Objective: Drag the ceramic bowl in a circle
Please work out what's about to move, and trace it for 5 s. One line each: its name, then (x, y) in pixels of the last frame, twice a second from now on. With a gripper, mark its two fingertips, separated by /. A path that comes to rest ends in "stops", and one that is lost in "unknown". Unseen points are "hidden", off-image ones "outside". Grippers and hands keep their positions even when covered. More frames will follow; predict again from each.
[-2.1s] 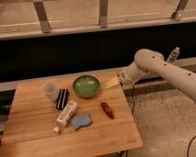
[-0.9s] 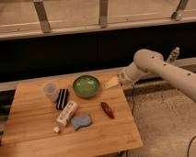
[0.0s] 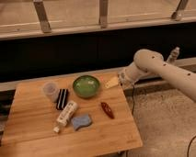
green ceramic bowl: (86, 87) (86, 87) (86, 87) (86, 87) (86, 87) (86, 87) (86, 87) (83, 89) (83, 96) (89, 91) (87, 86)
plastic bottle with white label: (66, 116) (66, 116) (66, 116) (66, 116) (66, 116) (66, 116) (66, 116) (65, 118) (62, 124) stops
robot's right gripper: (106, 89)/(120, 88) (101, 86)/(116, 85) (93, 83)/(108, 81) (90, 84)/(105, 81) (87, 85)/(101, 82) (93, 89)/(106, 89) (87, 90)/(99, 89) (89, 91)/(93, 91) (92, 90)/(93, 90) (104, 85)/(105, 85) (100, 80)/(101, 80)

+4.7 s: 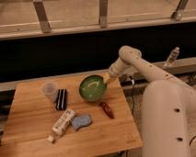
green ceramic bowl: (93, 88) (82, 84) (71, 88) (79, 94) (90, 94) (97, 93) (97, 93) (96, 93) (93, 91) (93, 90) (90, 92)
robot's right gripper: (104, 83)/(105, 83) (94, 79)/(95, 79) (83, 81)/(84, 81) (90, 87)/(91, 87) (106, 90)/(106, 90) (108, 87)/(109, 87) (108, 87)/(109, 87) (107, 87)/(108, 87) (105, 85)/(106, 85) (104, 83)/(104, 83) (99, 86)/(100, 86)

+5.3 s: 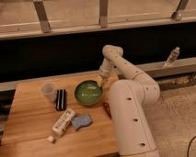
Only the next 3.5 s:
green ceramic bowl: (89, 93) (85, 94) (83, 97) (84, 93) (86, 89) (81, 95) (87, 94) (84, 89)
robot's right gripper: (99, 87)/(100, 87) (96, 87)/(97, 86) (93, 89)/(94, 88) (101, 85)/(102, 84) (95, 80)/(96, 80) (91, 86)/(92, 86) (94, 87)/(100, 84) (85, 81)/(98, 76)

